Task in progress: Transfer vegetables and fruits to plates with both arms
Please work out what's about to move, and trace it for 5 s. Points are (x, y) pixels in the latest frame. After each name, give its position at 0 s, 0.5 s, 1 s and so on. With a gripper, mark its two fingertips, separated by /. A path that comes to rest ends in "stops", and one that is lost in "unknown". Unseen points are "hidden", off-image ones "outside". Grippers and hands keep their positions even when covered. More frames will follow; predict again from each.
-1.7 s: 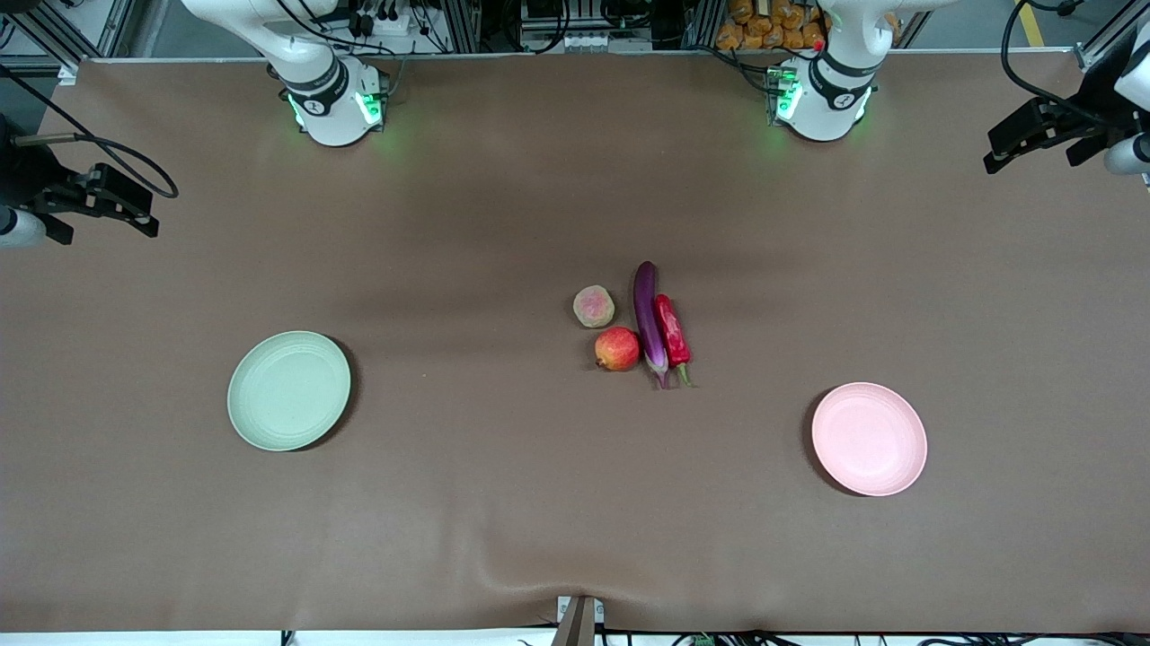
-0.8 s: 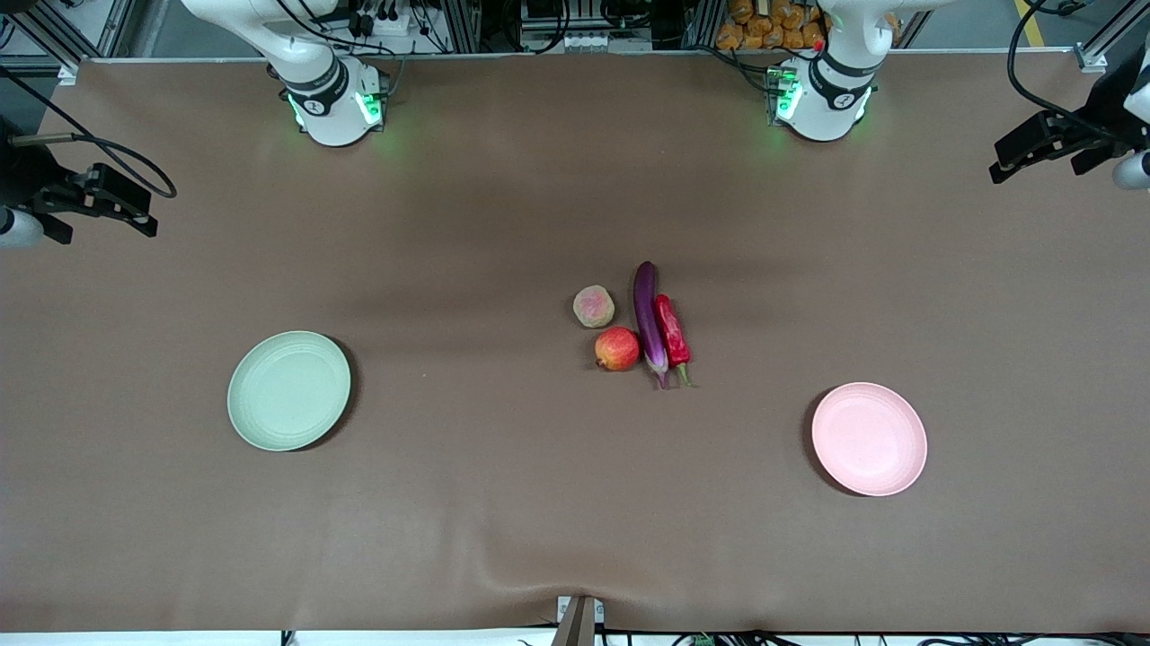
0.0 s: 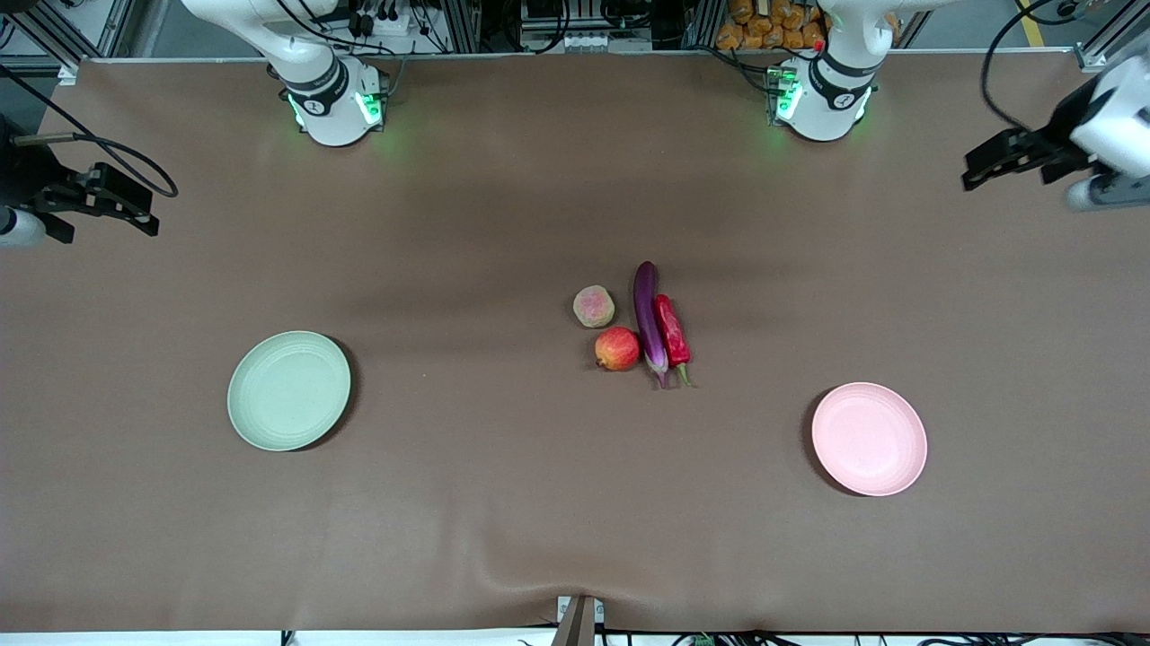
red chili pepper: (672, 334) (672, 334) (672, 334) (672, 334) (672, 334) (674, 334) (678, 334) (679, 334) (695, 339) (761, 369) (858, 417)
robot's left gripper: (962, 189)/(1034, 182) (850, 254)/(909, 255) (736, 296)/(786, 290) (677, 317)/(721, 302) (661, 328)/(702, 312) (656, 331)/(693, 316) (664, 329)/(685, 321) (668, 327)/(682, 322) (678, 335)/(691, 330) (753, 361)/(767, 354) (857, 421)/(870, 414)
robot's right gripper: (77, 236)/(155, 229) (78, 236)/(156, 229) (80, 237)/(158, 229) (82, 237)/(160, 229) (82, 237)/(160, 229) (84, 237)/(162, 229) (85, 237)/(163, 229) (88, 240)/(165, 231) (123, 273)/(194, 265) (170, 294)/(235, 287) (267, 329)/(325, 334)

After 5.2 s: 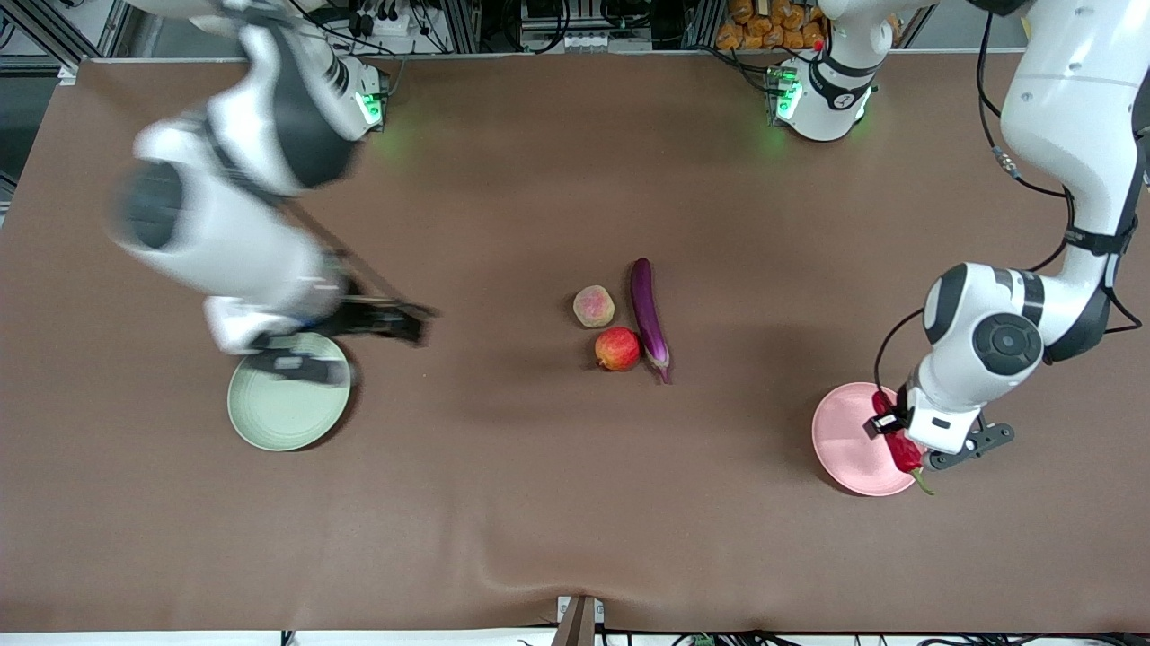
pale pink peach: (593, 307) (593, 307) (593, 307) hidden hidden hidden hidden hidden (354, 365) (269, 366) (284, 362)
robot's left gripper: (885, 430)/(899, 423) (890, 434)/(904, 428) (885, 441)/(916, 427) (863, 431)/(908, 410) (767, 392)/(808, 366) (685, 369)/(722, 341) (659, 350)/(685, 330) (659, 347)/(683, 330) (640, 333)/(666, 317) (634, 314)/(662, 302) (633, 312)/(656, 303)
robot's right gripper: (360, 331)/(417, 340) (496, 319)/(548, 328) (542, 310)/(588, 322) (555, 312)/(599, 326) (567, 300)/(610, 316) (576, 299)/(610, 311) (528, 305)/(565, 319) (434, 326)/(475, 340) (332, 363)/(372, 373) (243, 363)/(281, 365) (261, 358)/(301, 359)

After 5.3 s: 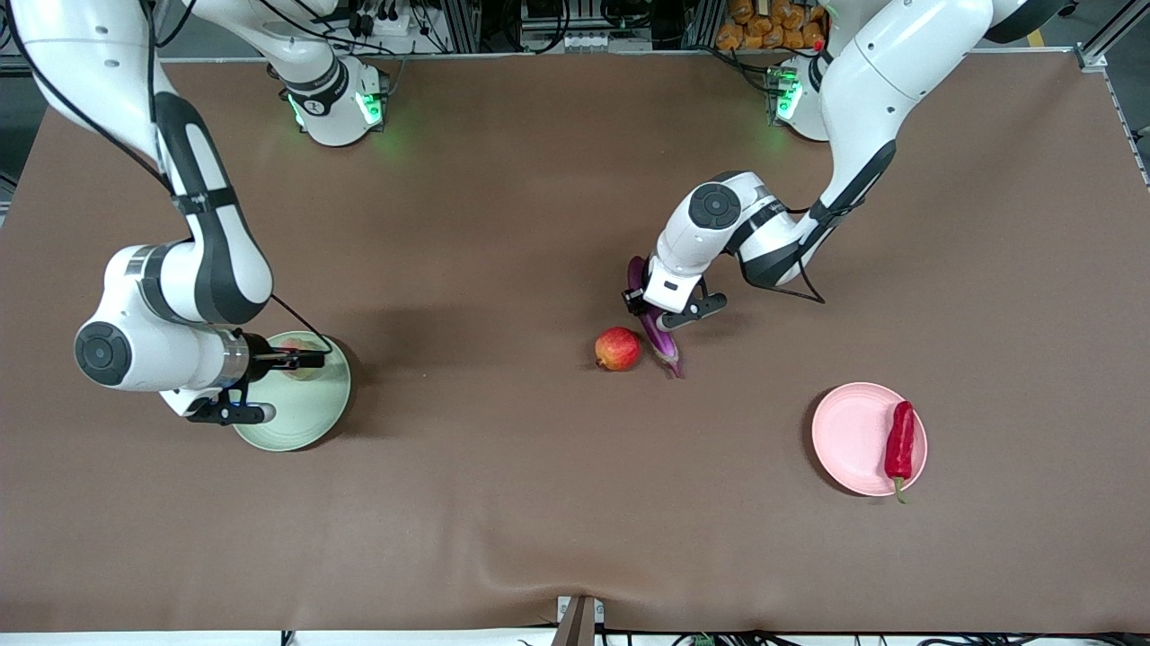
purple eggplant: (650, 316) (706, 338) (762, 361) (859, 394) (885, 424) (871, 436) (867, 438) stops
red pomegranate: (616, 348) (616, 348) (616, 348) (616, 348) (616, 348) (618, 348) (526, 368) (422, 389) (305, 403) stops
robot's left gripper: (635, 311)/(653, 304) (650, 323)/(666, 316) (737, 353)/(755, 345) (845, 386)/(866, 383) (876, 418)/(895, 417) (857, 424)/(877, 423) (864, 435)/(909, 432) (930, 436)/(988, 430) (979, 400)/(1045, 386) (1018, 356)/(1084, 337) (988, 325)/(1052, 308)
robot's right gripper: (274, 359)/(320, 360) (366, 350)/(414, 363) (394, 349)/(440, 370) (516, 347)/(555, 376) (584, 336)/(617, 367) (600, 338)/(626, 367) (559, 355)/(583, 385) (398, 384)/(432, 410) (273, 402)/(312, 416) (282, 397)/(319, 409) (266, 409)/(312, 424)

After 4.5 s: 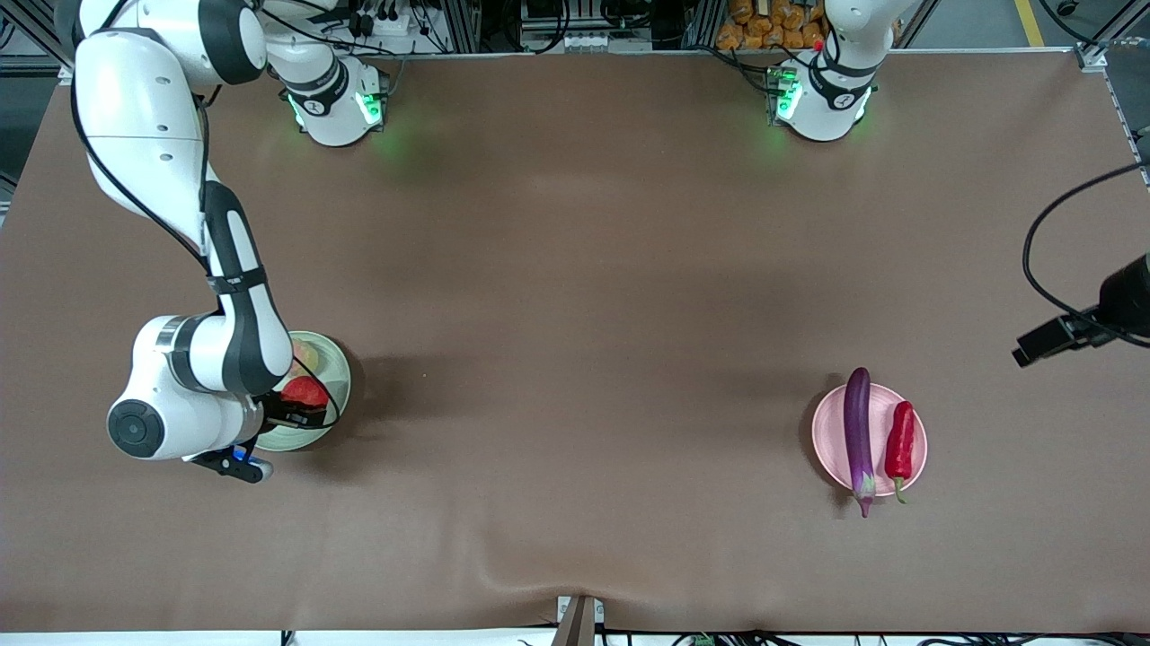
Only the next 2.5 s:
robot's left gripper: (1021, 361)/(1086, 342) (988, 326)/(1052, 309) (995, 302)/(1063, 286) (992, 277)/(1065, 261) (984, 251)/(1060, 238) (964, 210)/(1037, 199)
robot's right gripper: (282, 398)/(318, 410) (269, 406)/(314, 421) (216, 407)/(264, 424) (103, 326)/(171, 324) (53, 271)/(129, 258) (85, 251)/(155, 241)

